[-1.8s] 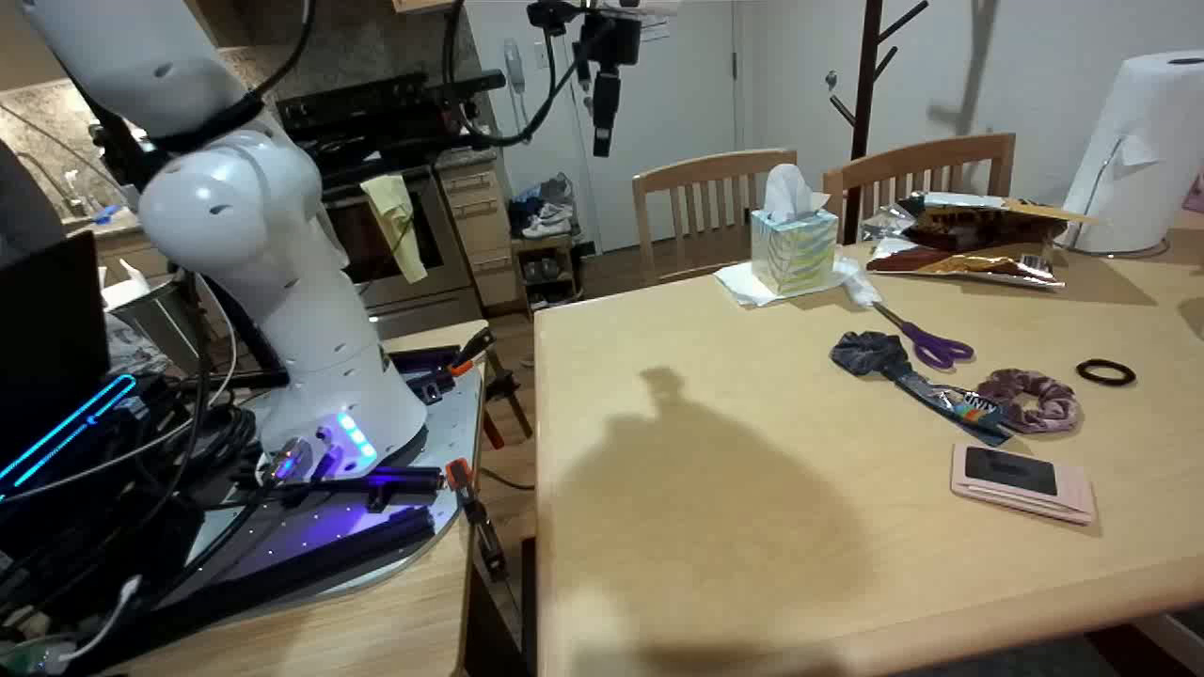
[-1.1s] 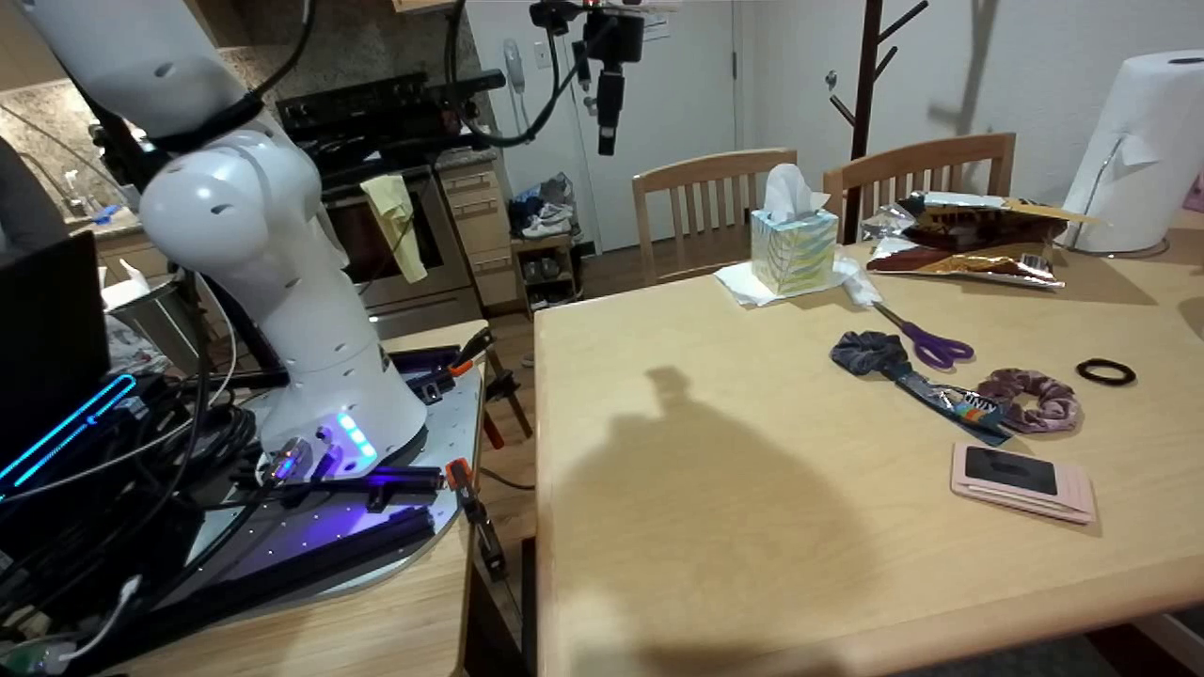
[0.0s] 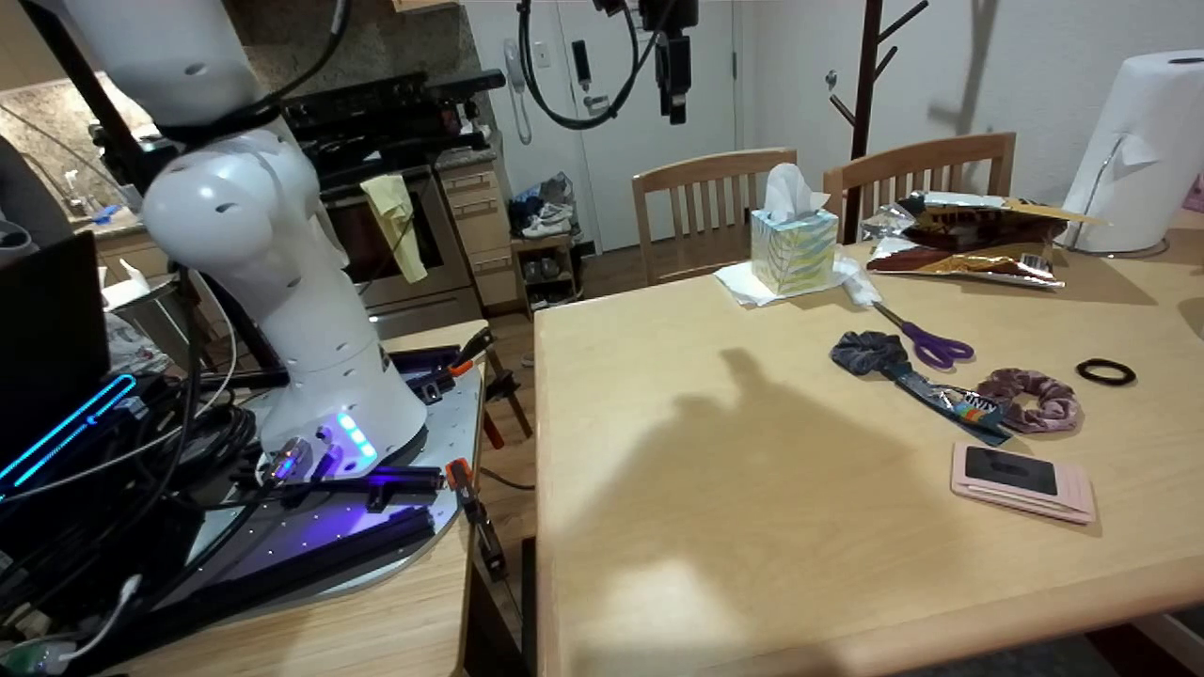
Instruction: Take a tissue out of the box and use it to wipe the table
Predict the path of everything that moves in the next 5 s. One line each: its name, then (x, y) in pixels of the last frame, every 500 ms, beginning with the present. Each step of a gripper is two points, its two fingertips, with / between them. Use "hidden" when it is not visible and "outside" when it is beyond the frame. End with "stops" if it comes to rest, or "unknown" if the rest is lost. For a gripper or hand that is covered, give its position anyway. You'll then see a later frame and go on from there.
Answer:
gripper: (678, 123)/(669, 116) (713, 104)/(695, 101) (757, 112)/(733, 106) (777, 144)/(751, 136) (784, 169)/(757, 160) (793, 168)/(765, 160) (791, 183)/(763, 173) (788, 189)/(769, 182) (783, 182)/(778, 181) (783, 177)/(783, 177) (791, 163)/(790, 163)

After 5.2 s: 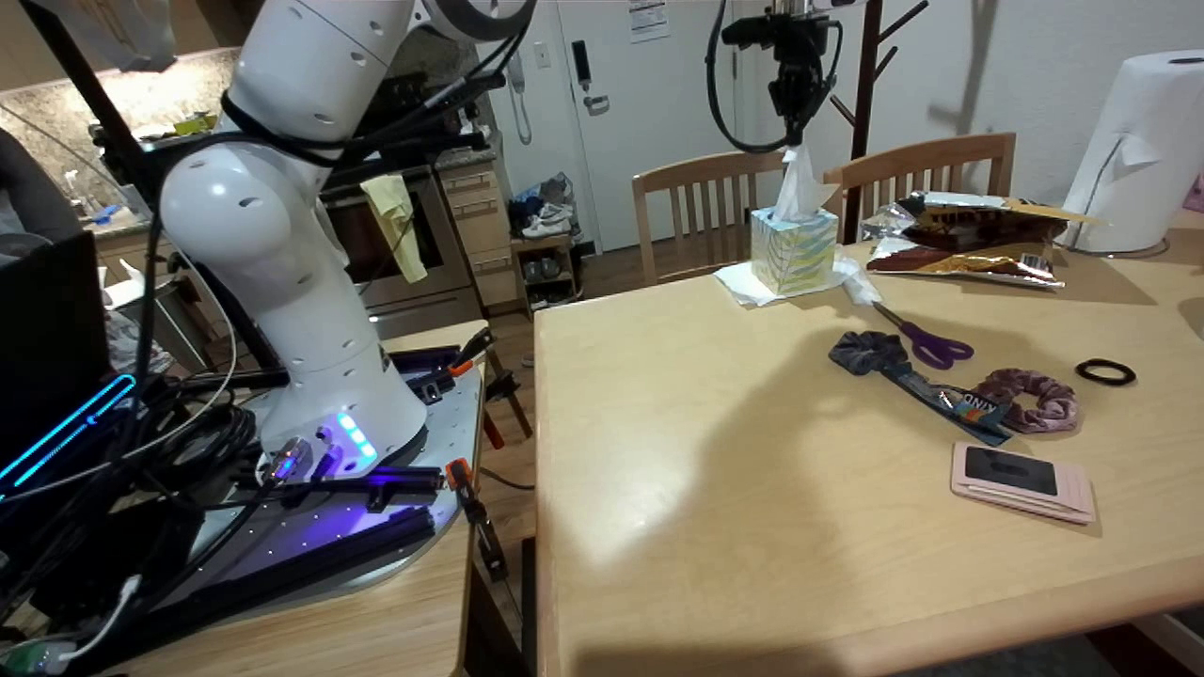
white tissue: (798, 186) (795, 169) (788, 168) (773, 193) (737, 250) (709, 297) (707, 318) stops
gripper: (795, 143)/(794, 143) (797, 94)/(797, 94) (784, 104)/(784, 104) (754, 145)/(754, 145) (714, 202)/(714, 202) (678, 247)/(678, 247) (662, 288)/(662, 287) (656, 297)/(663, 284) (668, 248)/(676, 222) (695, 192)/(691, 169) (711, 217)/(707, 194)

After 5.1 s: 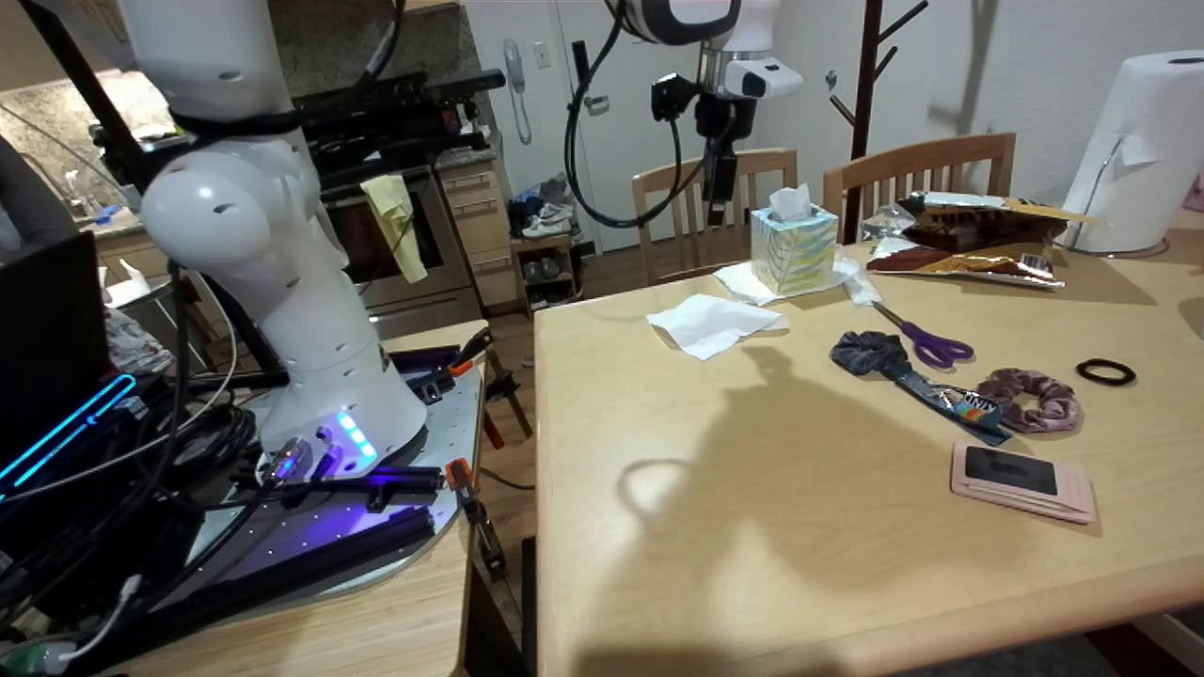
white tissue: (715, 323) (715, 323) (715, 323) (715, 323) (714, 323) (710, 322) (705, 319) (703, 320) (694, 331) (678, 352) (671, 366)
gripper: (714, 225)/(709, 203) (719, 243)/(713, 223) (734, 254)/(727, 232) (727, 277)/(721, 253) (712, 305)/(709, 282) (698, 322)/(698, 306) (694, 325)/(695, 320) (695, 323)/(695, 323) (688, 335)/(688, 335) (672, 354)/(672, 354) (661, 368)/(661, 367)

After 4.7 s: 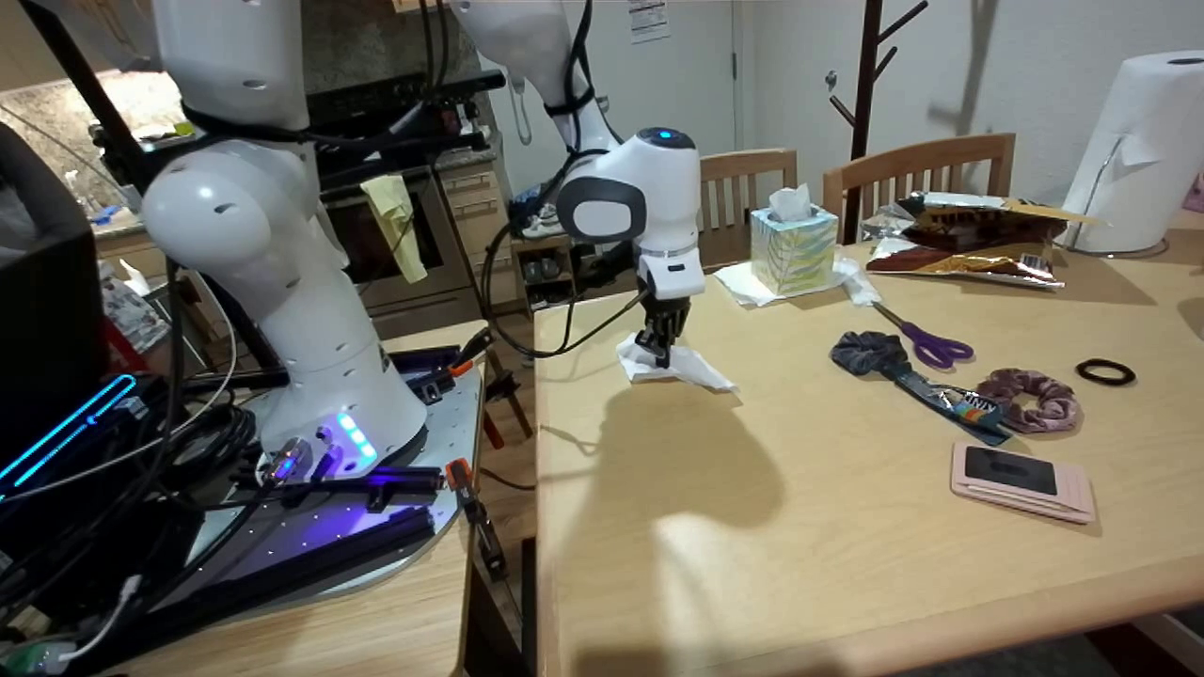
white tissue: (670, 363) (674, 367) (704, 337) (717, 335) (730, 333) (725, 340) (700, 355) (671, 368) (639, 381) (628, 390) (671, 372)
gripper: (663, 364)/(664, 364) (668, 360)/(668, 360) (696, 326)/(697, 326) (720, 315)/(720, 314) (723, 331)/(723, 330) (717, 339)/(717, 339) (693, 354)/(693, 354) (662, 365)/(663, 365) (632, 377)/(632, 377) (622, 384)/(622, 384) (657, 370)/(658, 370)

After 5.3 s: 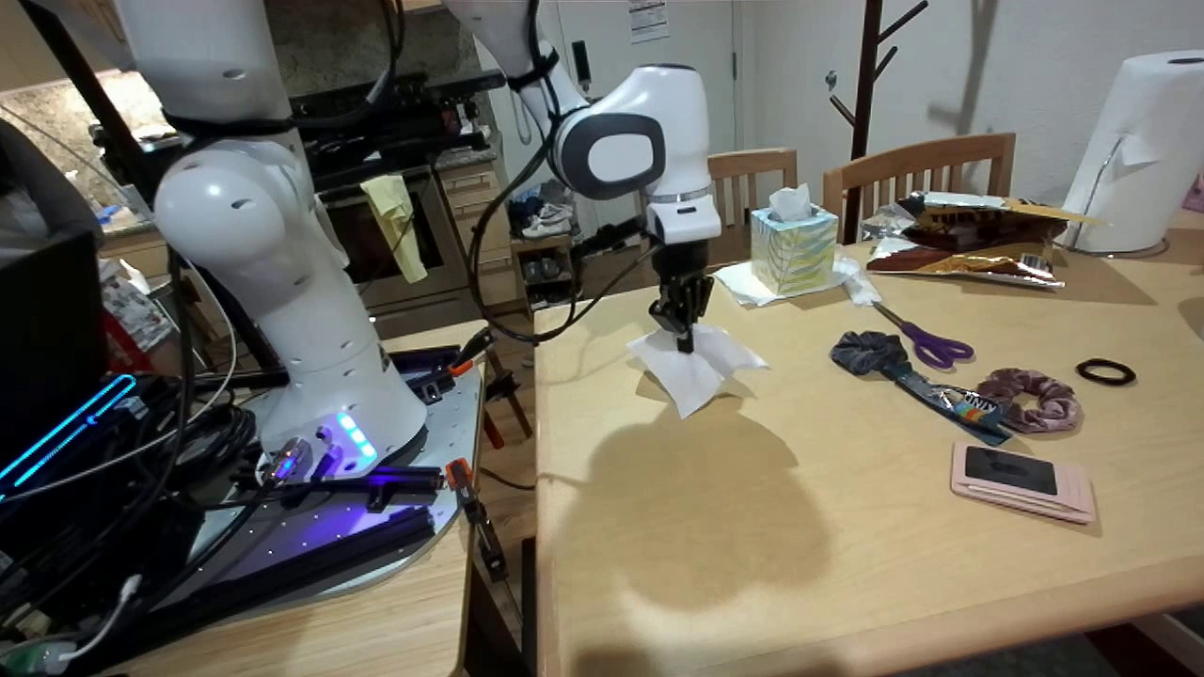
white tissue: (694, 363) (736, 328) (752, 329) (738, 368) (719, 374) (692, 380) (664, 387) (639, 392) (628, 395) stops
gripper: (685, 352)/(686, 352) (727, 317)/(728, 317) (744, 320)/(744, 319) (731, 359)/(731, 358) (715, 373)/(715, 373) (696, 374)/(696, 374) (663, 378)/(664, 378) (636, 384)/(637, 384) (627, 387)/(627, 386) (625, 388)/(632, 384) (612, 393)/(642, 376)

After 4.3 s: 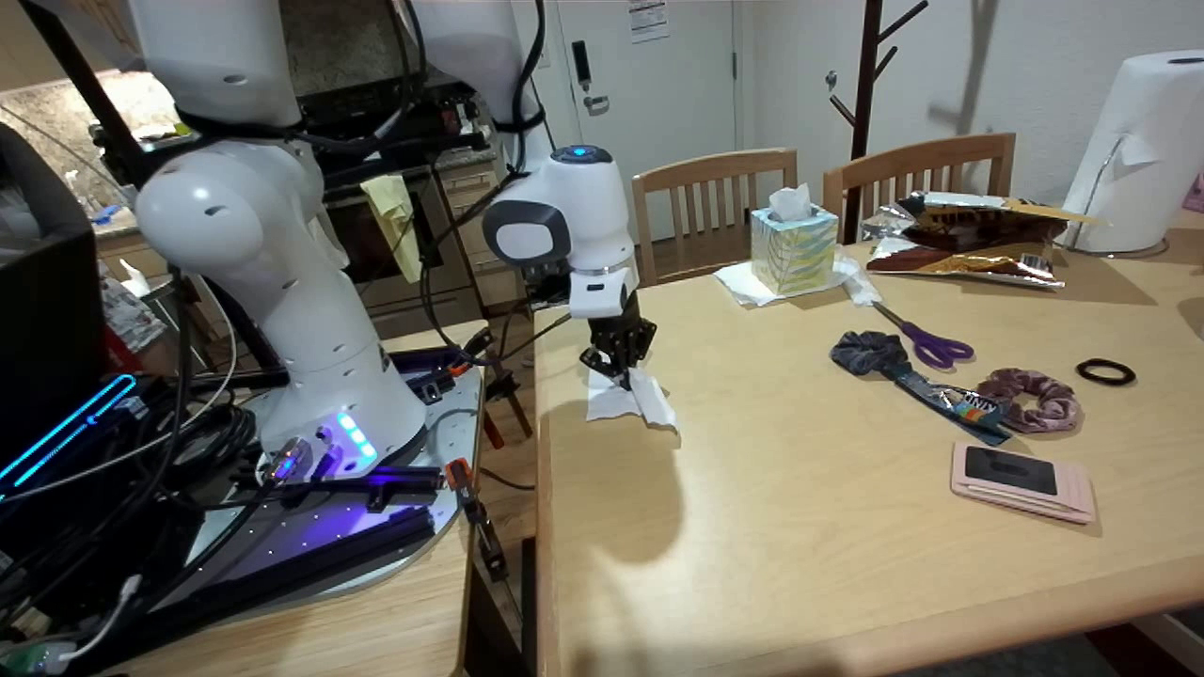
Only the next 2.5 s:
gripper: (627, 387)/(628, 386) (617, 391)/(639, 378) (606, 391)/(650, 366) (613, 373)/(656, 346) (618, 339)/(656, 309) (605, 309)/(635, 278)

